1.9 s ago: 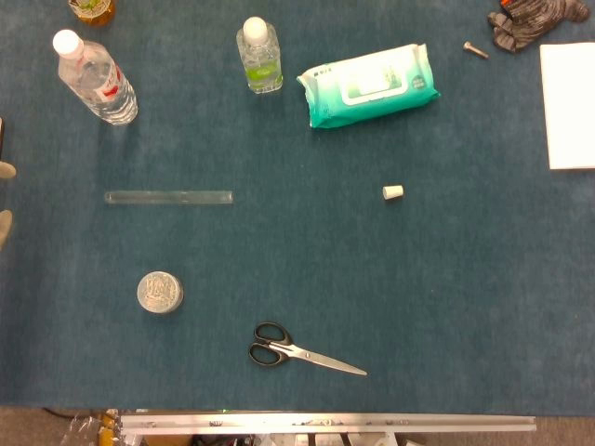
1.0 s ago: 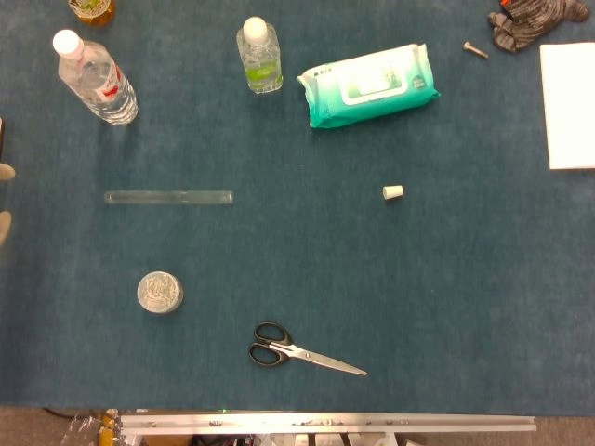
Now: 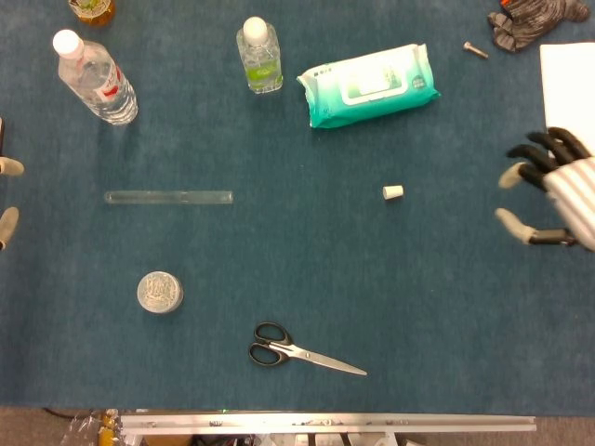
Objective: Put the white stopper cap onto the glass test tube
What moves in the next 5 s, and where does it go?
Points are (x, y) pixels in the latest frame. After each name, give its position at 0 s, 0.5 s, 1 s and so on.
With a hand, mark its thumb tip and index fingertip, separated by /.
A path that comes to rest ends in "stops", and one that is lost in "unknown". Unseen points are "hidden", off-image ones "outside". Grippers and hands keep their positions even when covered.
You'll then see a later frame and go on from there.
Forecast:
white stopper cap: (393, 192) (393, 192) (393, 192) (393, 192) (393, 192) (404, 189) stops
left robot hand: (14, 210)/(21, 170) (7, 214)/(13, 174) (8, 216)/(15, 176) (4, 217)/(10, 178) (2, 220)/(6, 181) (9, 218)/(16, 179) (16, 216)/(22, 177) (20, 216)/(27, 177) (20, 216)/(27, 177) (17, 219)/(24, 180) (14, 219)/(21, 179)
right robot hand: (499, 212)/(503, 184) (414, 219)/(423, 195) (381, 220)/(392, 195) (364, 220)/(377, 196) (370, 214)/(384, 191) (390, 212)/(404, 189) (400, 206)/(408, 186) (433, 190)/(416, 170) (429, 196)/(412, 177) (419, 199)/(403, 177) (415, 198)/(403, 181)

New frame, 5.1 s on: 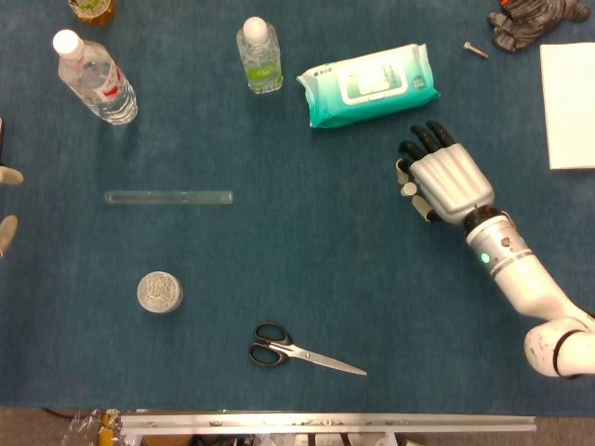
white stopper cap: (408, 190) (408, 189) (408, 187) (427, 163) (450, 136) (458, 128) (462, 128) (467, 129) (471, 129) (476, 129) (479, 128)
left robot hand: (13, 218)/(20, 179) (11, 219)/(18, 180) (10, 219)/(18, 180) (30, 216)/(39, 180) (73, 204)/(82, 177) (93, 203)/(94, 178) (103, 206)/(99, 178) (109, 212)/(111, 178) (132, 214)/(134, 185) (147, 214)/(147, 191) (146, 212)/(145, 194)
right robot hand: (415, 198)/(403, 182) (413, 196)/(403, 181) (412, 194)/(404, 178) (430, 171)/(425, 154) (453, 146)/(448, 127) (461, 137)/(456, 118) (465, 138)/(460, 119) (469, 139)/(464, 120) (474, 139)/(469, 120) (479, 138)/(474, 119) (482, 138)/(477, 119)

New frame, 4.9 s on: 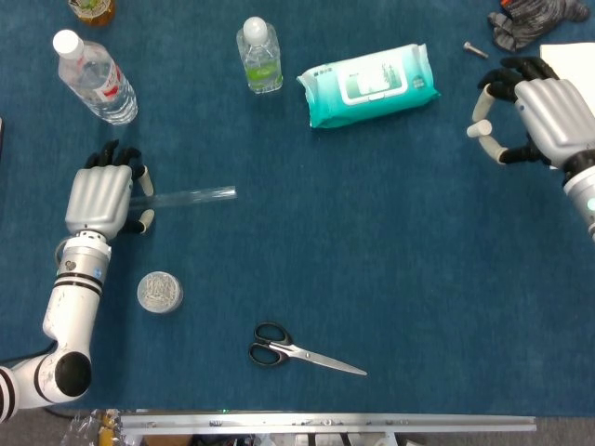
white stopper cap: (479, 128) (478, 130) (477, 131) (481, 132) (485, 132) (487, 132) (486, 133) (472, 138) (419, 152) (363, 158) (316, 167)
glass test tube: (173, 198) (152, 201) (138, 204) (134, 204) (133, 203) (135, 204) (137, 201) (135, 196) (140, 195) (150, 190) (155, 188)
left robot hand: (151, 212)/(150, 193) (128, 212)/(127, 196) (115, 212)/(117, 191) (125, 216)/(129, 192) (129, 211)/(131, 193) (134, 211)/(135, 195) (139, 208)/(139, 192) (135, 204)/(135, 188) (139, 204)/(139, 186) (148, 199)/(147, 182) (152, 199)/(151, 182)
right robot hand: (482, 138)/(477, 119) (481, 139)/(476, 120) (480, 140)/(475, 122) (484, 141)/(479, 122) (487, 141)/(482, 123) (490, 141)/(485, 123) (489, 142)/(485, 123) (476, 147)/(470, 128) (423, 161)/(417, 141) (367, 167)/(360, 148) (320, 177)/(313, 157)

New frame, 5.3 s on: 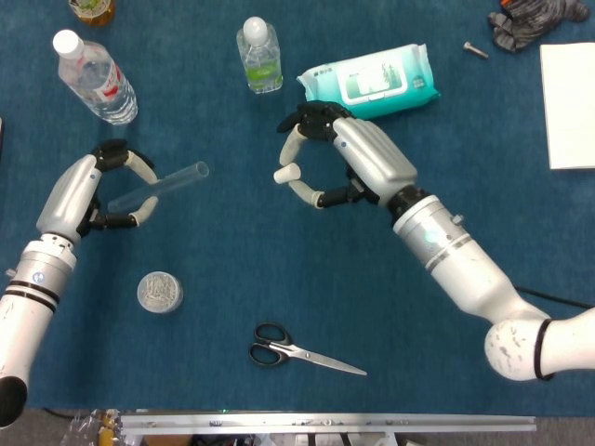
white stopper cap: (287, 173) (274, 172) (258, 173) (242, 170) (230, 164) (229, 166) (231, 165) (232, 166) (232, 167) (231, 170) (229, 174)
glass test tube: (158, 188) (163, 192) (170, 195) (179, 195) (187, 194) (179, 192) (175, 190) (176, 191) (182, 192) stops
left robot hand: (154, 199)/(153, 181) (159, 203)/(158, 185) (166, 206)/(166, 189) (176, 206)/(176, 189) (184, 204)/(184, 188) (179, 201)/(179, 185) (175, 201)/(174, 184) (175, 200)/(174, 183) (179, 203)/(179, 185) stops
right robot hand: (292, 182)/(284, 163) (278, 181)/(271, 162) (262, 182)/(255, 163) (246, 178)/(240, 159) (233, 173)/(227, 154) (233, 173)/(226, 155) (235, 173)/(228, 154) (236, 173)/(229, 154) (235, 174)/(229, 156) (235, 177)/(228, 160) (232, 182)/(226, 164)

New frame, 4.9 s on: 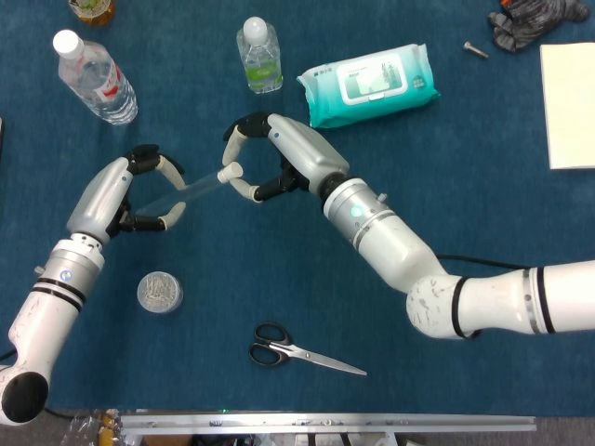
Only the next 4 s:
white stopper cap: (230, 173) (227, 178) (247, 185) (243, 192) (240, 210) (239, 227) (234, 230) stops
glass test tube: (183, 194) (179, 197) (181, 196) (176, 201) (172, 213) (172, 224) stops
left robot hand: (182, 204)/(182, 188) (181, 204)/(180, 189) (181, 204)/(180, 190) (176, 209)/(175, 195) (172, 221)/(172, 206) (175, 231)/(176, 214) (162, 228)/(170, 202) (129, 215)/(137, 182) (67, 197)/(71, 160)
right robot hand: (232, 180)/(227, 163) (230, 187)/(224, 169) (228, 185)/(213, 153) (237, 177)/(219, 138) (266, 161)/(247, 120) (302, 147)/(283, 104) (326, 137)/(309, 94) (394, 133)/(380, 89) (521, 159)/(513, 117)

